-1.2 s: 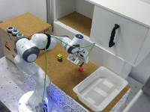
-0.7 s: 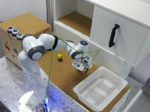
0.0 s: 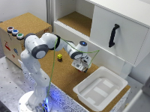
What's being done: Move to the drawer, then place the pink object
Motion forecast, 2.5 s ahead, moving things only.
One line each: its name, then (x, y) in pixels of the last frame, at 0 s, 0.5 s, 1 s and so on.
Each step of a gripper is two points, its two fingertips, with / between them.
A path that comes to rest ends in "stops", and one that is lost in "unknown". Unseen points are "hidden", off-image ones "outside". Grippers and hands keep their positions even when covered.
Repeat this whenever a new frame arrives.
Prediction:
small pinkish-red object: (81, 69) (81, 69) (82, 66) (85, 63) (90, 66) (93, 70)
gripper: (85, 68)/(78, 64) (85, 68)/(79, 65) (84, 65)/(82, 63) (87, 60)/(85, 59) (92, 62)/(90, 61) (100, 73)/(98, 70)

